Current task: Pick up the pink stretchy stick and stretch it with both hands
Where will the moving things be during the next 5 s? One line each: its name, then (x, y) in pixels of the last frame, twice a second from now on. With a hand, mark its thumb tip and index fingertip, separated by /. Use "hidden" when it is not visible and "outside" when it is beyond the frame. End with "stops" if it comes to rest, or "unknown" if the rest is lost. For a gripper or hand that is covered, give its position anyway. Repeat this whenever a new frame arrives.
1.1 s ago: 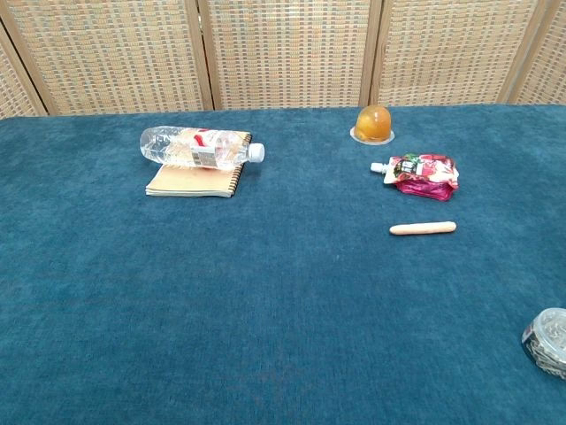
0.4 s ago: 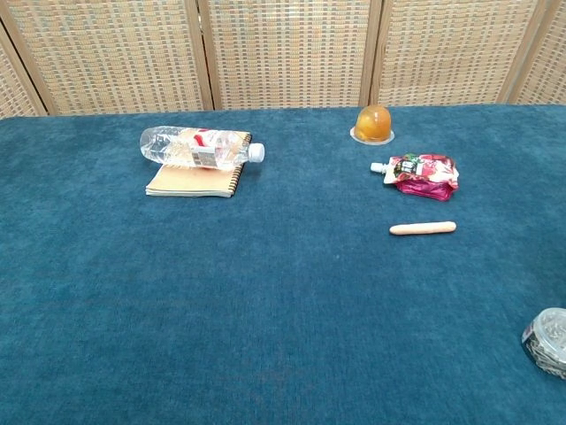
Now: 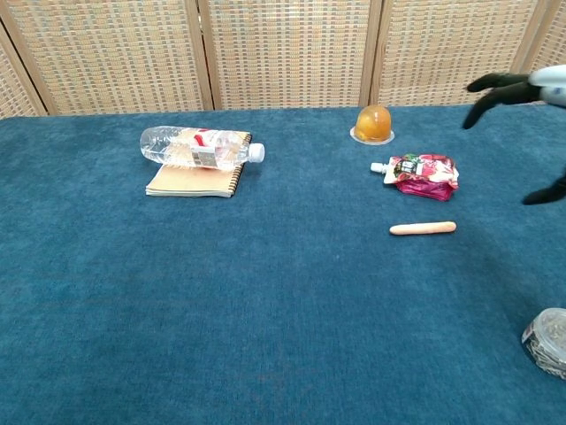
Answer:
pink stretchy stick: (423, 228) (423, 228) (423, 228) (423, 228) (423, 229) (425, 227) (403, 211) (344, 178) (267, 156) (217, 164) (220, 170)
left robot hand: outside outside outside outside outside outside outside outside outside (99, 152)/(144, 75) (162, 163)/(191, 121)
right robot hand: (524, 201)/(465, 127) (453, 222)/(428, 188) (437, 228)/(422, 211) (427, 230)/(418, 219) (425, 233)/(419, 223) (425, 232)/(420, 223) (401, 216)/(397, 206) (344, 185)/(343, 174) (265, 161)/(266, 151) (215, 169)/(217, 159) (218, 176)/(220, 166)

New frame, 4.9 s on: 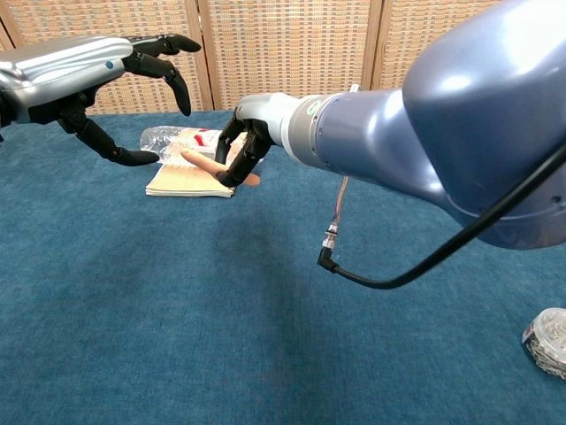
pink stretchy stick: (219, 169) (223, 174) (225, 176) (227, 176) (228, 178) (232, 175) (235, 171) (234, 161) (224, 148) (209, 129) (304, 126)
left robot hand: (157, 158)/(187, 114) (182, 177)/(205, 144) (206, 177)/(221, 157) (211, 182)/(223, 165) (216, 182)/(223, 170) (219, 172)/(226, 170) (217, 166)/(224, 166) (200, 152)/(206, 153) (156, 136)/(161, 137) (67, 112)/(73, 110) (0, 103)/(6, 97)
right robot hand: (218, 175)/(219, 165) (221, 180)/(222, 170) (223, 182)/(224, 172) (225, 182)/(227, 171) (226, 183)/(229, 172) (228, 183)/(232, 172) (235, 179)/(238, 168) (251, 170)/(252, 159) (277, 160)/(277, 150) (330, 148)/(332, 139) (401, 140)/(403, 132)

